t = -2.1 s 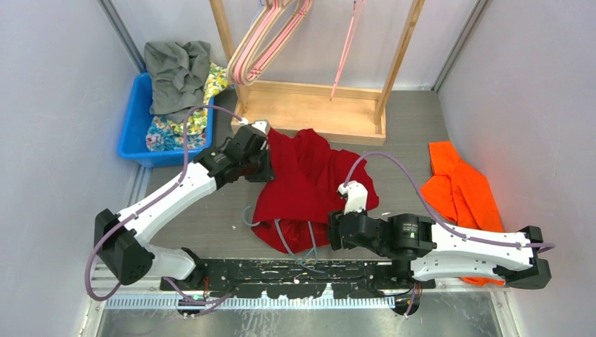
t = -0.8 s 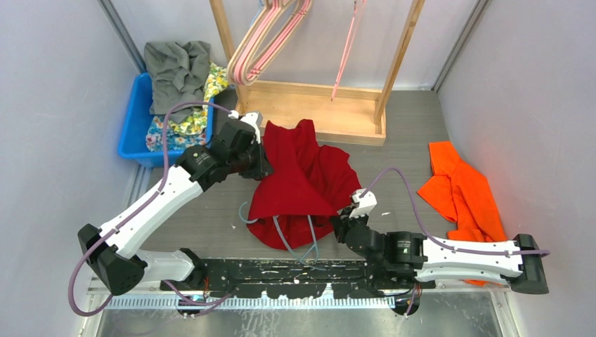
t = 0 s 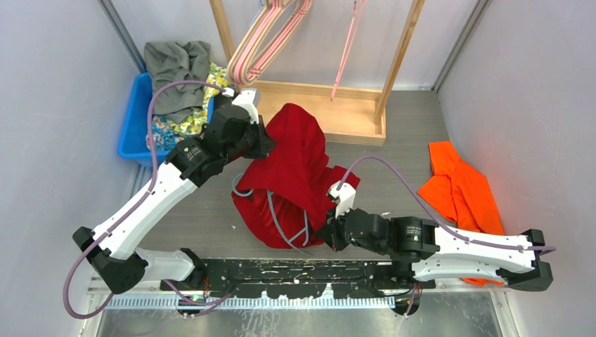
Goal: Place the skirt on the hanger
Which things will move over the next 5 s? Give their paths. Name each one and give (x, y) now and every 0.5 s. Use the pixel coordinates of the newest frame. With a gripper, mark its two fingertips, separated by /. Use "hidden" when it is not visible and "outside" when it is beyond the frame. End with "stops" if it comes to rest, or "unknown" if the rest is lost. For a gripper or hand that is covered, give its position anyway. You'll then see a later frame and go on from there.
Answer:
red skirt: (291, 180) (292, 180) (296, 190) (299, 190) (293, 186) (287, 183) (281, 180) (280, 180) stops
robot's left gripper: (271, 142)/(272, 142) (270, 144)/(271, 144) (270, 155)/(271, 155) (262, 161)/(263, 161) (251, 160)/(252, 160) (241, 166)/(242, 165) (236, 167)/(237, 166) (233, 170)/(234, 170) stops
robot's right gripper: (317, 233)/(317, 233) (313, 240)/(313, 240) (310, 257)/(310, 257) (317, 252)/(320, 250) (317, 268)/(330, 258) (297, 263)/(314, 253) (301, 248)/(317, 244) (302, 245)/(320, 242) (300, 239)/(318, 239) (295, 232)/(313, 233) (302, 224)/(317, 226)

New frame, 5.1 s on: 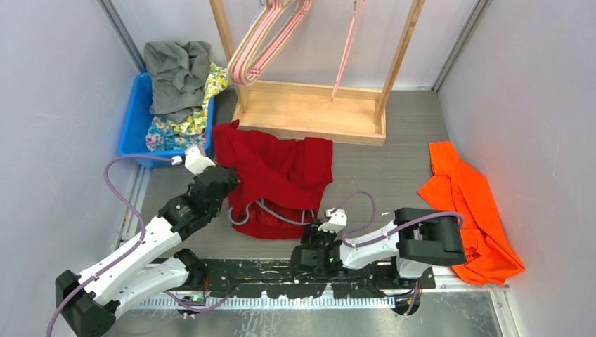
red skirt: (275, 179) (282, 178) (281, 179) (278, 179) (273, 175) (271, 172) (269, 171) (270, 167) (269, 153) (272, 160) (279, 158)
grey-blue hanger: (271, 208) (272, 211) (269, 211) (268, 209) (267, 207) (266, 205) (263, 205) (263, 202) (268, 193) (266, 199) (274, 197)
robot's left gripper: (232, 170)/(233, 169) (235, 165)/(236, 164) (236, 162)/(237, 162) (238, 152)/(239, 152) (236, 147)/(237, 146) (233, 143)/(234, 143) (233, 140)/(233, 139) (243, 130)/(244, 130) (242, 121)/(243, 121) (242, 120)/(243, 120) (252, 118)/(253, 118)
robot's right gripper: (307, 224)/(314, 225) (328, 223)/(328, 224) (315, 224)/(315, 224) (301, 219)/(301, 219) (304, 228)/(305, 228) (304, 235)/(304, 235) (298, 233)/(298, 233) (294, 218)/(294, 218) (305, 211)/(305, 211) (300, 242)/(300, 242) (296, 249)/(296, 249)

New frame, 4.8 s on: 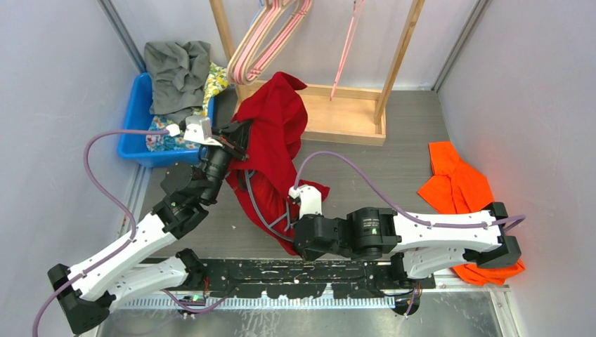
red skirt: (275, 161) (289, 153) (316, 184) (303, 202) (294, 196) (284, 191) (278, 190) (278, 190) (275, 190) (274, 189) (267, 190)
grey-blue hanger: (269, 200) (284, 189) (305, 207) (286, 243) (283, 237) (279, 230) (282, 226) (286, 225) (292, 223) hidden hidden
robot's left gripper: (247, 117)/(248, 117) (259, 116)/(260, 117) (273, 144)/(274, 144) (252, 199)/(253, 199) (248, 210)/(248, 210) (246, 212)/(246, 212) (239, 216)/(260, 217) (267, 223)/(283, 233) (288, 227)/(301, 240) (304, 233)/(305, 234) (302, 220)/(303, 221)
robot's right gripper: (295, 247)/(295, 247) (322, 218)/(323, 218) (343, 218)/(343, 218) (307, 256)/(307, 256) (289, 246)/(290, 246) (298, 222)/(298, 222) (302, 217)/(303, 217) (308, 215)/(308, 215) (318, 214)/(318, 214) (318, 214)/(319, 214) (319, 209)/(319, 209)

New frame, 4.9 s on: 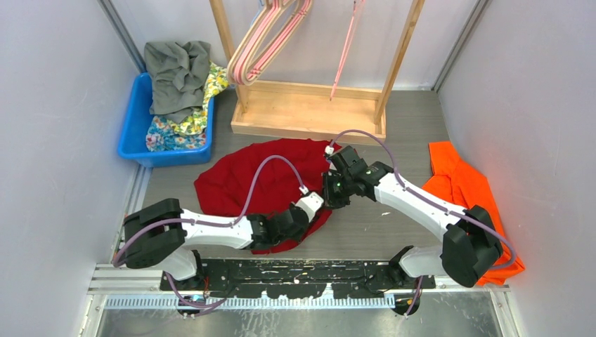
red skirt: (267, 190) (262, 187) (265, 188) (268, 189) (272, 190) (261, 191) (243, 198) (239, 198) (236, 200) (241, 204) (258, 205)
grey-blue hanger: hidden hidden hidden hidden (295, 224) (274, 223) (260, 228) (259, 228) (257, 230) (261, 236) (278, 240)
robot's left gripper: (303, 222)/(305, 223) (296, 209)/(297, 209) (298, 208)/(304, 212) (286, 215)/(289, 216) (274, 218)/(276, 219) (272, 217)/(273, 218) (264, 221)/(266, 221) (264, 222)/(268, 223) (268, 216)/(275, 218) (264, 217)/(272, 219) (286, 223)/(290, 225)
robot's right gripper: (319, 209)/(319, 209) (318, 207)/(319, 207) (324, 208)/(324, 208) (330, 215)/(330, 215) (322, 208)/(322, 208) (285, 183)/(285, 183) (271, 183)/(271, 183) (264, 190)/(264, 190) (261, 194)/(261, 194) (267, 206)/(267, 206) (304, 233)/(304, 233)

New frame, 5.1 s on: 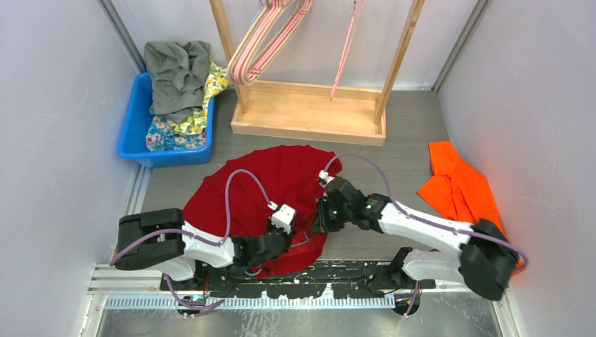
robot's left gripper: (292, 227)/(296, 229) (303, 225)/(306, 228) (289, 229)/(293, 232) (273, 226)/(277, 228) (270, 230)/(272, 231) (282, 234)/(284, 235) stops
robot's right gripper: (312, 231)/(312, 231) (316, 204)/(316, 204) (313, 190)/(314, 190) (298, 198)/(298, 198) (288, 200)/(288, 200) (283, 192)/(283, 192) (285, 184)/(297, 183) (314, 180)/(332, 178) (328, 219)/(344, 218) (303, 228)/(318, 225) (296, 230)/(311, 226)

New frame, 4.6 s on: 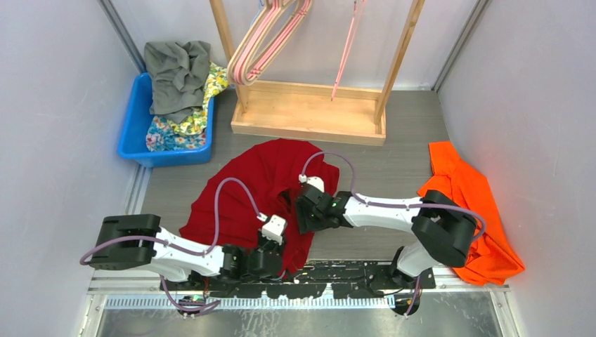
red skirt: (261, 203) (250, 204) (254, 205) (279, 207) (285, 203) (286, 197) (286, 196) stops
grey-blue hanger: (288, 239) (279, 241) (286, 240) (305, 238) (306, 235) (302, 231) (299, 229) (297, 227) (294, 223) stops
robot's left gripper: (284, 238)/(287, 239) (284, 237)/(287, 239) (281, 228)/(285, 230) (273, 241)/(276, 242) (261, 232)/(265, 232) (253, 220)/(257, 219) (251, 219)/(255, 218) (250, 217)/(254, 216) (253, 207)/(257, 206) stops
robot's right gripper: (300, 229)/(316, 226) (295, 229)/(302, 227) (302, 217)/(303, 217) (333, 218)/(334, 219) (338, 218)/(340, 219) (339, 218)/(340, 218) (322, 217)/(328, 216) (316, 234)/(322, 230) (311, 236)/(320, 229) (301, 232)/(309, 224) (299, 234)/(306, 227)

